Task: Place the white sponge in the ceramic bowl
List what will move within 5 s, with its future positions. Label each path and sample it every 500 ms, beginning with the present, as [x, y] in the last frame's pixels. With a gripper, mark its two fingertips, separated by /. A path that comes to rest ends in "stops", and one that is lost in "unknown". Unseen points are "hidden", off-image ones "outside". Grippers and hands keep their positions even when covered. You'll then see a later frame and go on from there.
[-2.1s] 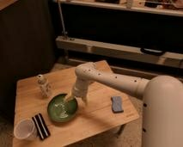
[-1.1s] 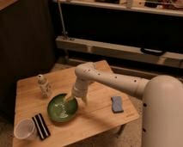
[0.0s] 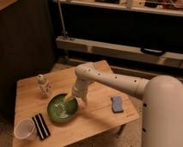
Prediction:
robot's right gripper: [83, 105]/[64, 103] [89, 100]/[69, 99] [105, 99]/[83, 96] [124, 106]/[102, 101] [128, 107]/[106, 102] [130, 105]/[108, 101] [136, 103]/[114, 101] [137, 103]/[115, 102] [134, 100]/[112, 101] [131, 98]/[111, 98] [128, 97]/[108, 97]

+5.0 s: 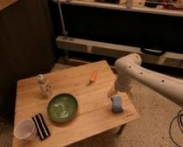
robot's right gripper: [128, 97]/[108, 97] [125, 98]/[105, 97] [124, 100]/[104, 99] [126, 102]/[107, 100] [127, 103]/[108, 103] [128, 104]/[109, 105] [130, 104]/[111, 105] [130, 103]/[111, 103] [130, 102]/[111, 102] [128, 101]/[109, 101] [126, 101]/[107, 101]

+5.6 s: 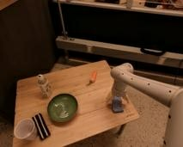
robot's right gripper: [125, 102]/[107, 102] [123, 103]/[108, 103] [123, 104]/[110, 103] [124, 104]/[111, 104] [124, 104]/[110, 104] [126, 102]/[108, 103] [126, 103]/[108, 103] [126, 103]/[108, 104] [122, 104]/[113, 104] [118, 104]/[117, 104] [119, 102]/[117, 102]

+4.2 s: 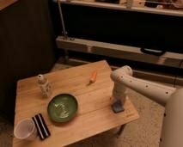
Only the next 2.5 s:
blue-gray sponge: [117, 105] [117, 105] [120, 102] [116, 98] [102, 93] [91, 90]
robot's right gripper: [120, 104]/[115, 104] [118, 104]/[117, 104] [120, 101]/[118, 101] [117, 96]/[114, 96] [99, 90]/[97, 91] [82, 86]/[80, 87]

